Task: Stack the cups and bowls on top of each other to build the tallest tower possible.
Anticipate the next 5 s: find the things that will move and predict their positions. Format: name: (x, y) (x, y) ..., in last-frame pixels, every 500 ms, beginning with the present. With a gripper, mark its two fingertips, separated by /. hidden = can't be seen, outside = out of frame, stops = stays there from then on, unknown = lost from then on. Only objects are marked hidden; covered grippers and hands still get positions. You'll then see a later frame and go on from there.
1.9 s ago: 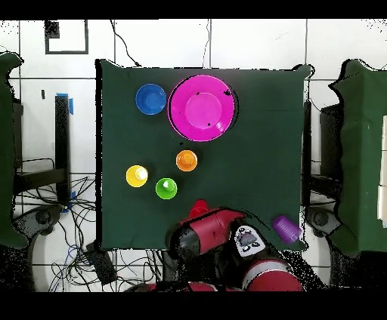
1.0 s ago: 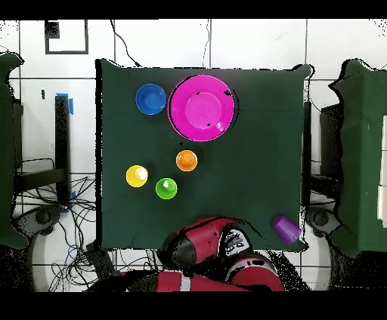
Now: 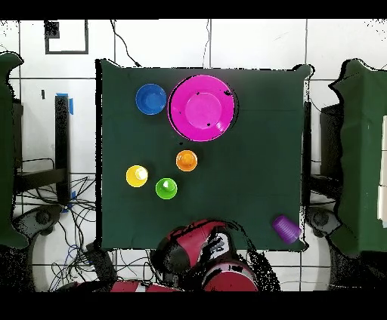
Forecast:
gripper: (186, 231)/(195, 225) (191, 228)/(200, 222) (196, 225)/(204, 219) (201, 222)/(209, 215) (202, 224)/(208, 216) (209, 239)/(216, 232) (215, 250)/(222, 243) (213, 250)/(221, 245) (206, 245)/(214, 240) (199, 243)/(208, 238) (196, 242)/(205, 238)

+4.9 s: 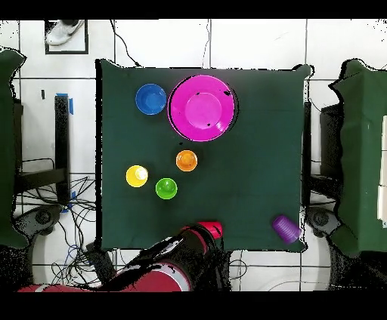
gripper: (196, 242)/(206, 238) (194, 244)/(202, 240) (199, 245)/(206, 240) (211, 239)/(218, 234) (214, 235)/(222, 230) (210, 227)/(219, 223) (194, 221)/(205, 220) (184, 216)/(195, 215) (175, 206)/(186, 205) (166, 203)/(177, 203) (162, 205)/(173, 204)

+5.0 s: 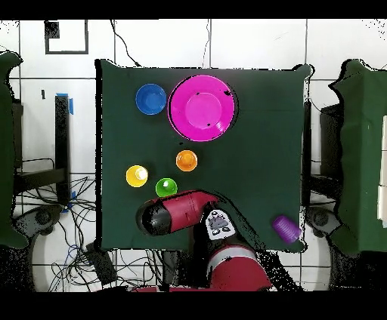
gripper: (162, 205)/(173, 204) (160, 206)/(172, 205) (160, 207)/(172, 206) (162, 211)/(173, 210) (161, 207)/(173, 206) (162, 198)/(173, 197) (162, 194)/(173, 193) (161, 192)/(173, 191) (164, 192)/(175, 191) (166, 191)/(177, 190) (167, 191)/(178, 189)

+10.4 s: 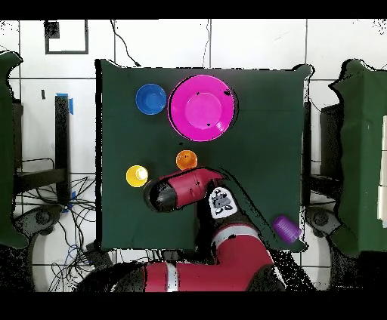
gripper: (170, 185)/(181, 184) (171, 183)/(182, 183) (171, 183)/(182, 183) (170, 184)/(182, 184) (169, 185)/(180, 184) (164, 189)/(175, 189) (159, 198)/(171, 198) (160, 197)/(172, 197) (162, 202)/(175, 202) (165, 207)/(177, 206) (165, 210)/(176, 209)

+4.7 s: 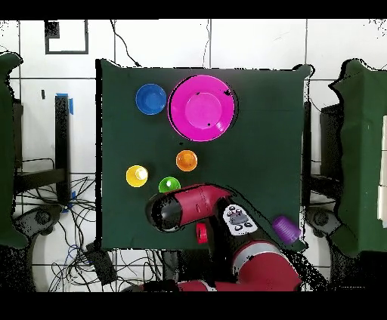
gripper: (166, 208)/(177, 207) (164, 211)/(175, 210) (168, 212)/(179, 211) (173, 212)/(183, 211) (175, 213)/(186, 212) (178, 203)/(189, 202) (180, 196)/(191, 195) (180, 196)/(191, 195) (179, 198)/(190, 197) (178, 196)/(189, 196) (174, 192)/(186, 192)

